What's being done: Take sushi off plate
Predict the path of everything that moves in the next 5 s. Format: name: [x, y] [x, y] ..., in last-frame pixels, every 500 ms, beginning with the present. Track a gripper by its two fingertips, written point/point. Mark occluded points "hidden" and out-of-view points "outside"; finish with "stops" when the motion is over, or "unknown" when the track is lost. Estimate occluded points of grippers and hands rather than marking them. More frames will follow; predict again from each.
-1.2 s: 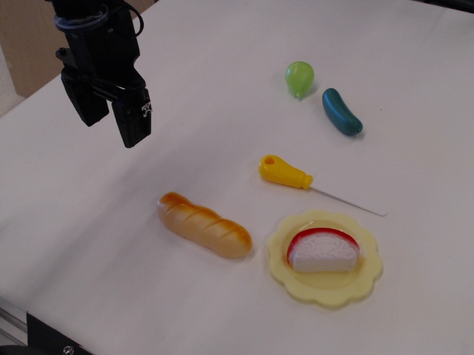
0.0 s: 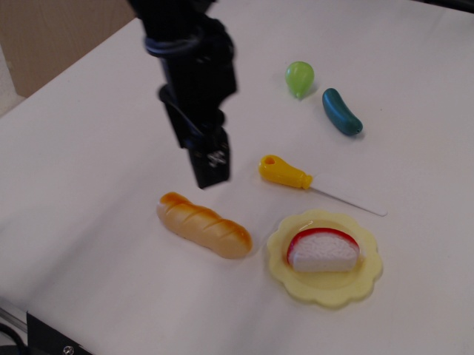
red and white sushi: [324, 251] [324, 251] [324, 251] [324, 251] [324, 251] [326, 248] [302, 230] [234, 188] [193, 156] [189, 151] [185, 152]
black robot gripper: [190, 146]/[213, 183] [247, 170]/[264, 217] [287, 188]/[300, 241] [296, 203]/[309, 257] [303, 223]/[317, 278] [311, 231]/[323, 279] [286, 215]/[299, 254] [217, 178]/[234, 211] [175, 149]/[196, 178] [170, 144]/[192, 171] [161, 143]/[187, 170]

